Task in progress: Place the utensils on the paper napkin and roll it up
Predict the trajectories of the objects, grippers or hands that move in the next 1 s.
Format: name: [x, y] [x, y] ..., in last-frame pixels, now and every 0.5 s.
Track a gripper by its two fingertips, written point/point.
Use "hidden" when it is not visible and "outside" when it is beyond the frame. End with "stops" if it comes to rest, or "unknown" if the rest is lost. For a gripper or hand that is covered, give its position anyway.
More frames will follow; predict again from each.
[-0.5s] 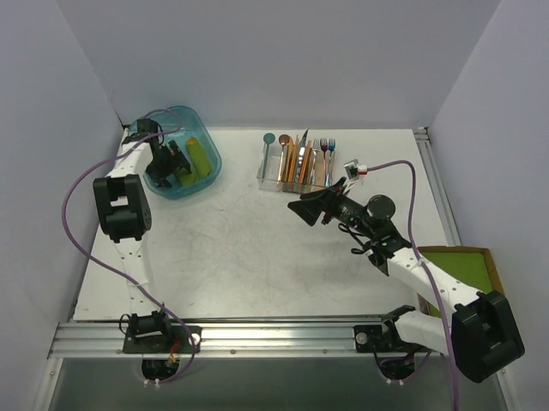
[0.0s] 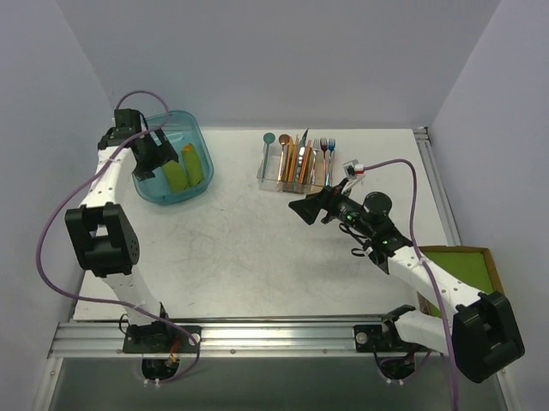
robot's left gripper: [155, 176]/[177, 161] [167, 199]/[190, 187] [182, 230]/[201, 221]
robot's right gripper: [291, 204]/[305, 197] [303, 201]/[322, 195] [320, 212]/[341, 206]

